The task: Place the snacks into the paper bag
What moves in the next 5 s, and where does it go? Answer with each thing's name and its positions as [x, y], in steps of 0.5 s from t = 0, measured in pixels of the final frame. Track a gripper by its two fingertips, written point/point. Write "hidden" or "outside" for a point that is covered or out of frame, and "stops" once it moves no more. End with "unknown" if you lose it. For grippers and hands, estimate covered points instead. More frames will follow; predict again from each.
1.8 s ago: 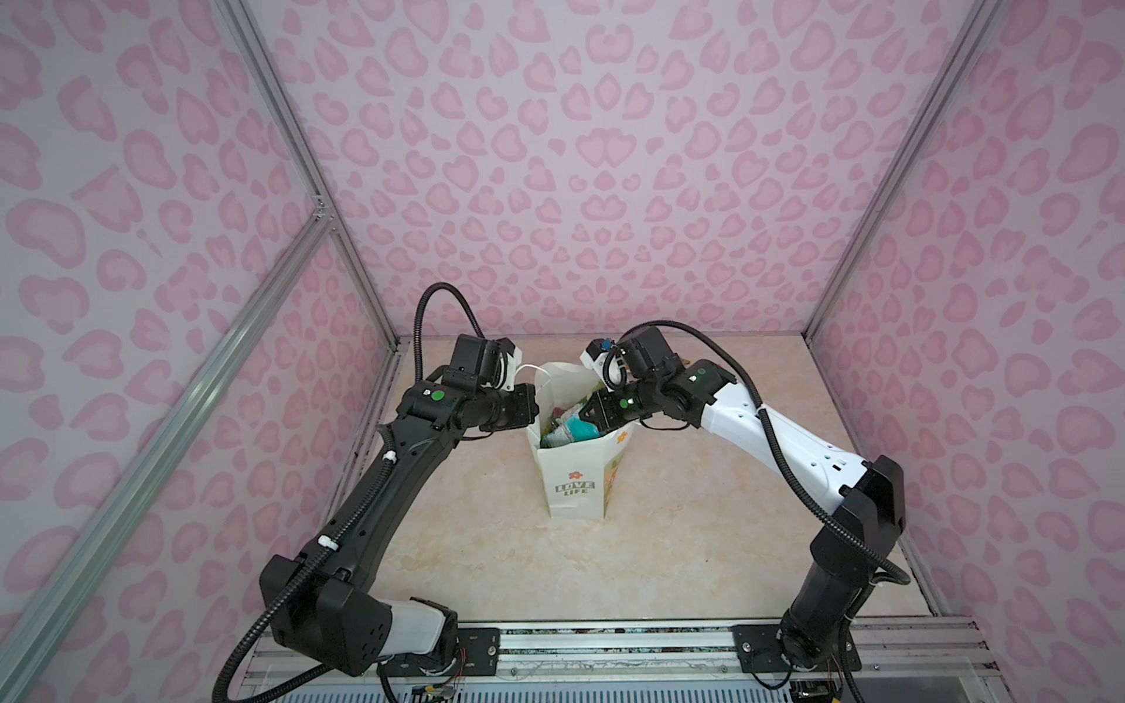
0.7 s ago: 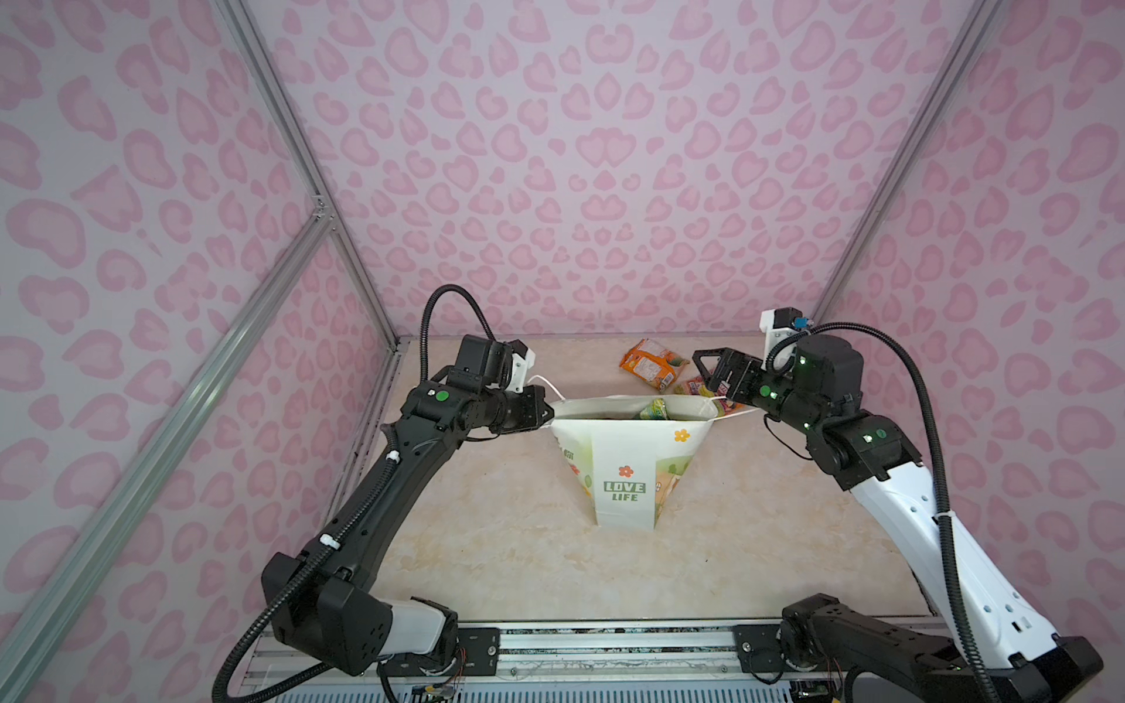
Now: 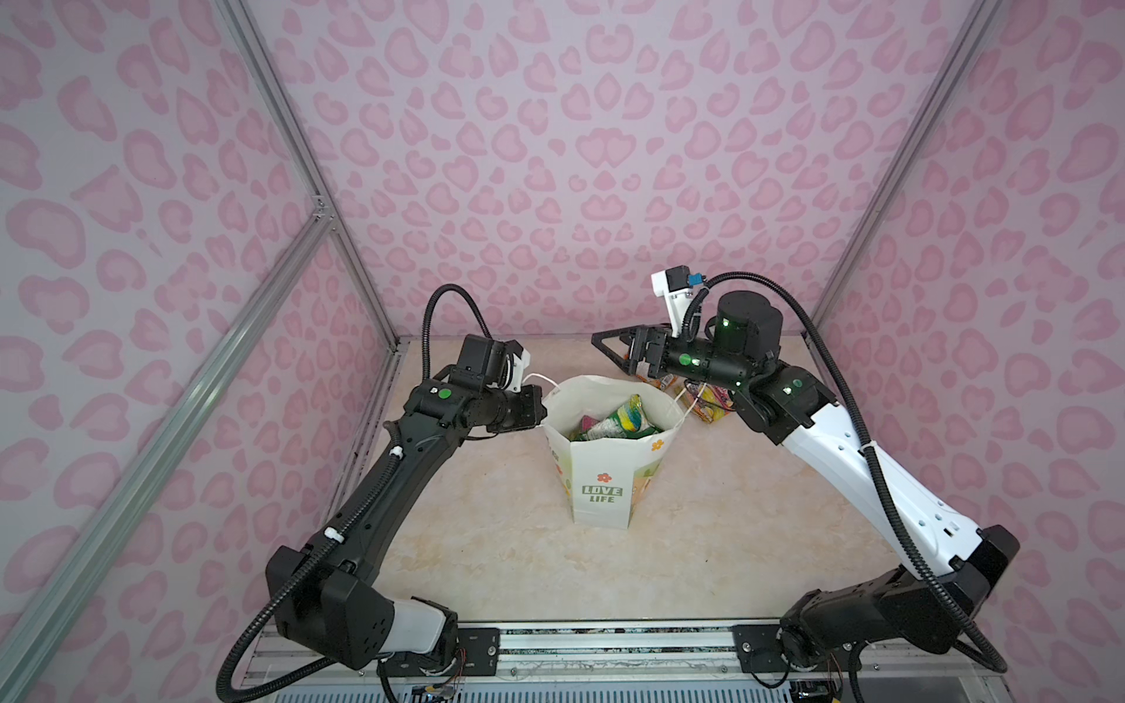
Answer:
white paper bag: [610, 446] [610, 446] [610, 446] [610, 446] [610, 446] [607, 446] [598, 446] [577, 441] stops
teal snack packet: [606, 431] [606, 431] [606, 431] [606, 431] [606, 431] [605, 430] [600, 429] [577, 424] stops
pink and yellow candy packet: [714, 394] [714, 394] [714, 394] [714, 394] [714, 394] [714, 394] [714, 394] [714, 394] [708, 394] [685, 394] [674, 398]
robot's left gripper: [545, 413]/[547, 413] [543, 413]/[546, 412] [528, 412]/[560, 408] [517, 403]/[554, 401] [542, 430]/[566, 427] [546, 425]/[554, 424] [534, 418]/[536, 417] [508, 416]/[510, 416] stops
robot's right gripper: [594, 338]/[620, 335] [680, 303]/[709, 309] [728, 334]/[762, 354] [749, 360]/[784, 383] [753, 380]/[785, 406] [750, 385]/[781, 411] [752, 391]/[779, 420] [744, 389]/[764, 420] [731, 367]/[747, 395] [689, 382]/[714, 402] [685, 402]/[704, 413]

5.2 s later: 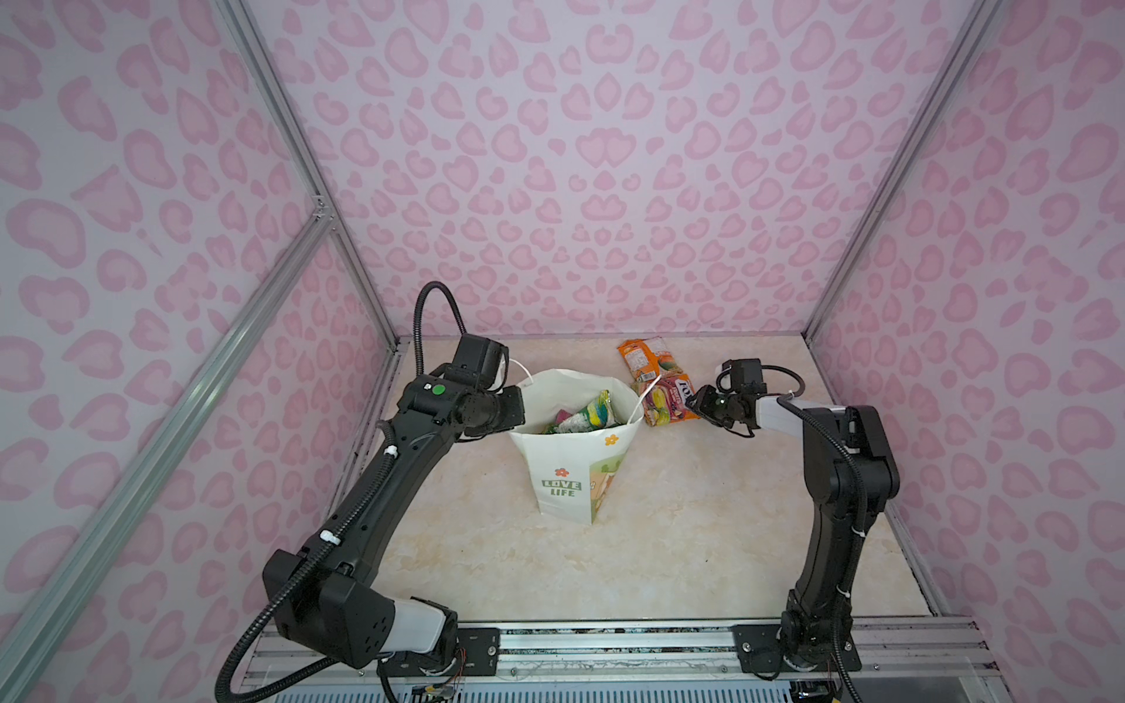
pink and yellow candy packet: [670, 399] [674, 407] [696, 386] [690, 338] [630, 314] [587, 376] [585, 385] [578, 388] [569, 405] [565, 411] [560, 418]
robot's right gripper: [686, 406]/[697, 413] [689, 417]/[691, 418] [707, 391]/[708, 391] [727, 324]/[728, 324] [638, 314]/[639, 314] [595, 369]/[597, 369] [594, 373]/[595, 373] [574, 376]/[575, 376] [574, 410]/[576, 410] [555, 395]/[589, 388] [560, 369]/[585, 354]

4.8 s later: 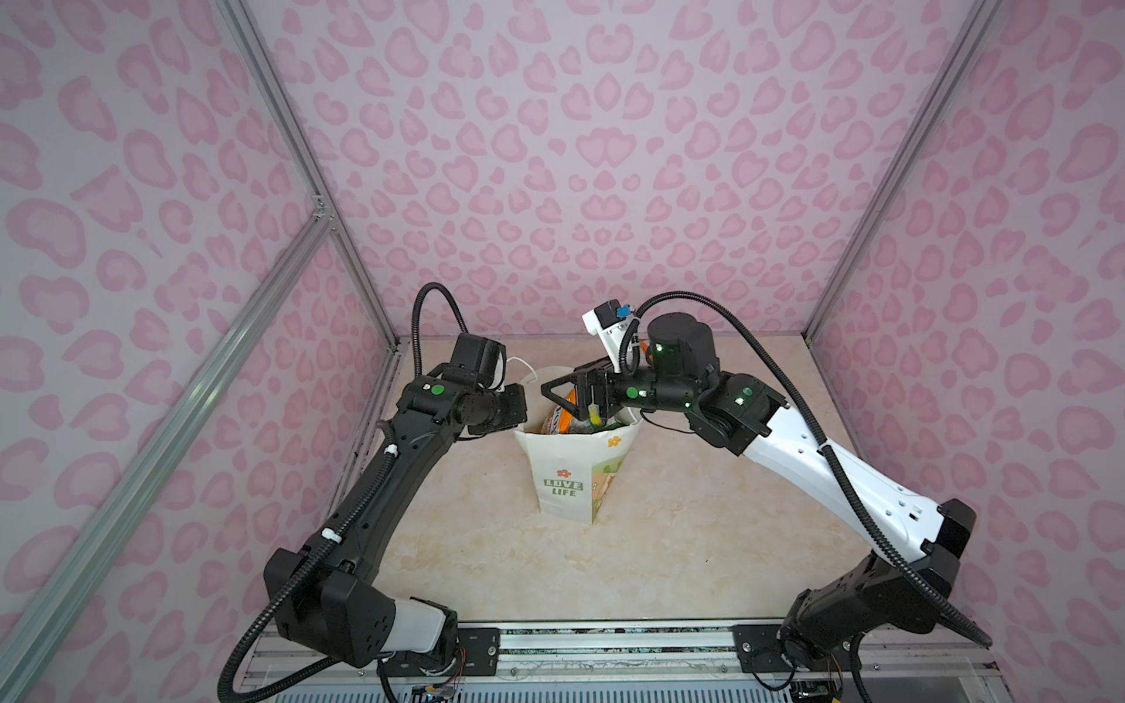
orange snack packet: [649, 360] [649, 360] [649, 360] [649, 360] [648, 360] [643, 358] [646, 356] [655, 332] [665, 308] [650, 317] [607, 363]
robot's right gripper: [544, 388]/[575, 373] [665, 315]/[697, 322] [693, 360]/[717, 382] [677, 351]/[693, 374] [670, 351]/[682, 371] [663, 363]/[669, 372] [667, 359]/[667, 360] [682, 343]/[682, 344] [698, 306]/[699, 306] [628, 287]/[629, 287] [581, 348]/[582, 348]

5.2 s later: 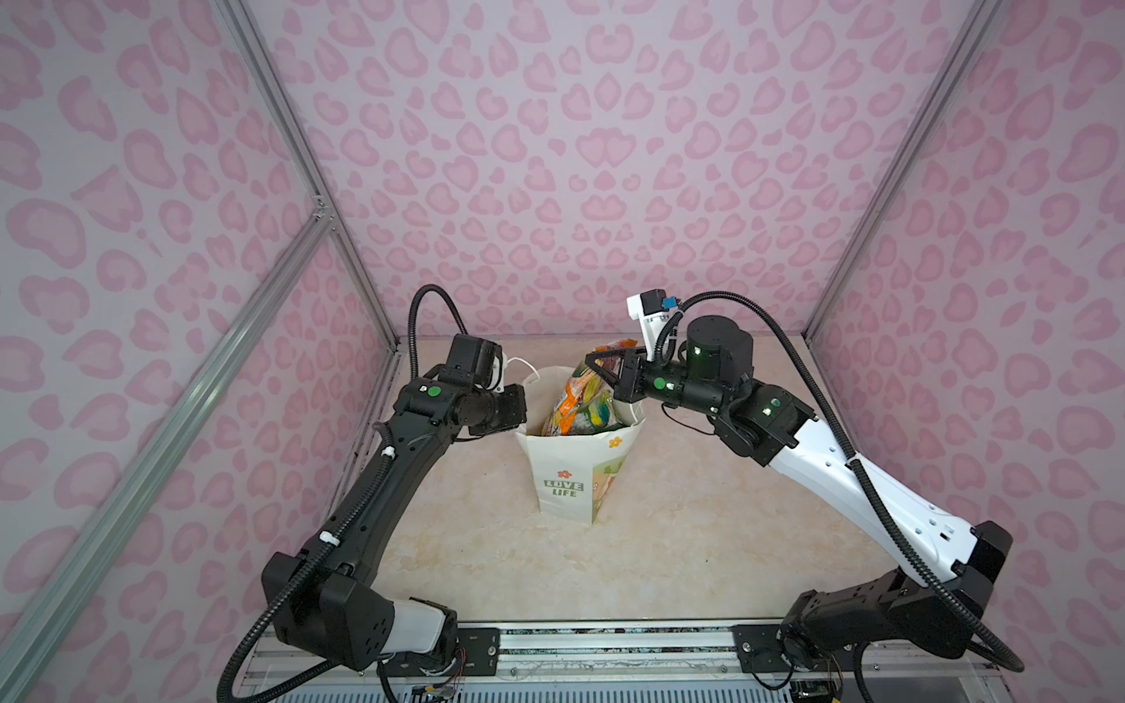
pink and yellow candy packet: [561, 417] [557, 418] [552, 418] [545, 416] [541, 413] [540, 413] stops
orange snack packet: [592, 378] [584, 398] [576, 412] stops
robot's left gripper: [523, 414]/[525, 414] [523, 414]/[525, 413] [523, 414]/[525, 413] [524, 414]/[526, 414] [525, 413]/[527, 412] [525, 412]/[527, 412] [525, 412]/[527, 412] [515, 413]/[537, 407] [488, 406]/[533, 394] [505, 384]/[542, 372] [541, 375]/[565, 364]
robot's right gripper: [586, 359]/[587, 359] [590, 382]/[591, 382] [576, 389]/[577, 389] [569, 390]/[570, 390] [567, 400]/[568, 400] [560, 407]/[568, 407] [545, 387]/[580, 383] [582, 396]/[627, 387] [580, 386]/[621, 385] [564, 374]/[599, 375] [569, 364]/[596, 365]

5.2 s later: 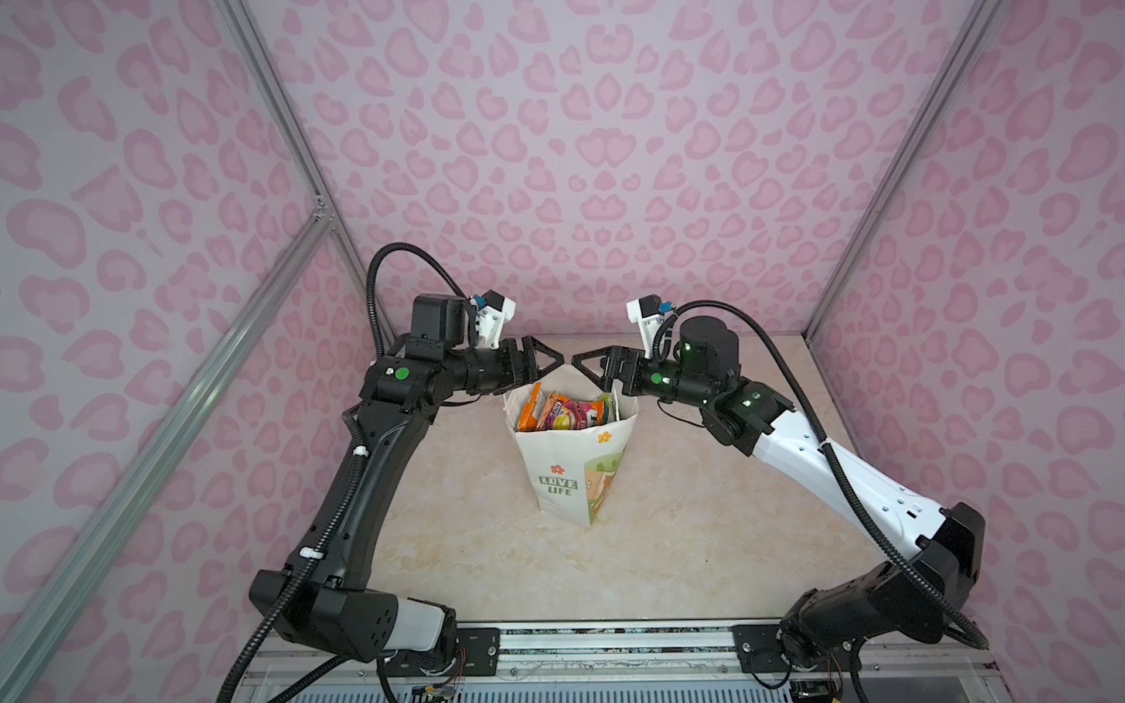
white paper bag: [571, 439] [575, 441] [575, 441] [576, 440] [577, 439] [595, 429] [607, 427] stops
pink and yellow candy packet: [529, 411] [531, 411] [531, 411] [531, 412] [531, 413] [552, 405] [564, 408] stops
orange snack packet: [573, 415] [575, 417] [575, 417] [573, 416] [571, 415] [589, 403] [599, 404] stops
robot's left gripper: [535, 370]/[562, 359] [476, 380]/[522, 374] [508, 371]/[539, 372] [519, 376]/[524, 375] [531, 379]/[532, 379] [564, 359]/[566, 359] [569, 376]/[571, 375] [546, 384]/[586, 375] [539, 390]/[576, 382] [504, 399]/[541, 391] [425, 423]/[470, 399]
robot's right gripper: [573, 360]/[599, 362] [577, 368]/[602, 370] [580, 370]/[604, 372] [586, 371]/[609, 374] [575, 352]/[594, 358] [611, 312]/[624, 323] [624, 345]/[638, 355] [640, 352]/[660, 365] [659, 364]/[684, 378] [682, 366]/[716, 377] [747, 380]/[793, 399]

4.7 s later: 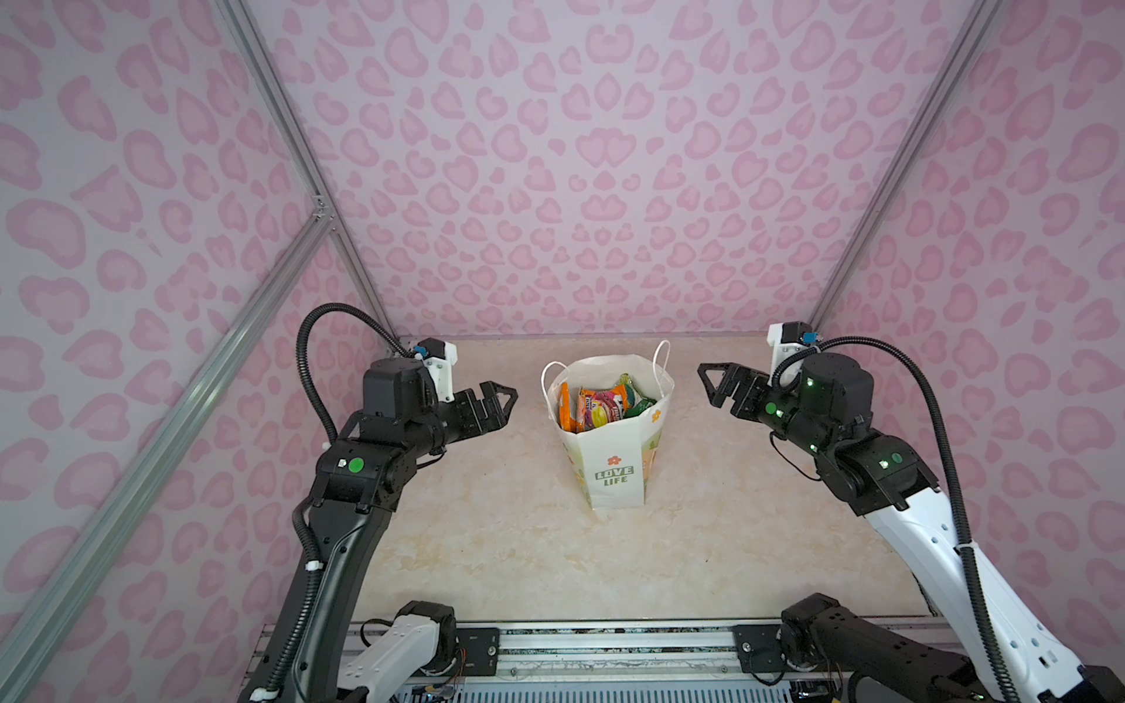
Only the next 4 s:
robot's left gripper: [474, 405]/[515, 393] [404, 454]/[448, 426] [394, 473]/[439, 450] [408, 452]/[452, 436] [415, 436]/[459, 424] stops
robot's right gripper: [700, 367]/[740, 378] [764, 397]/[808, 419] [769, 444]/[813, 464] [740, 435]/[787, 440] [739, 423]/[784, 426] stops

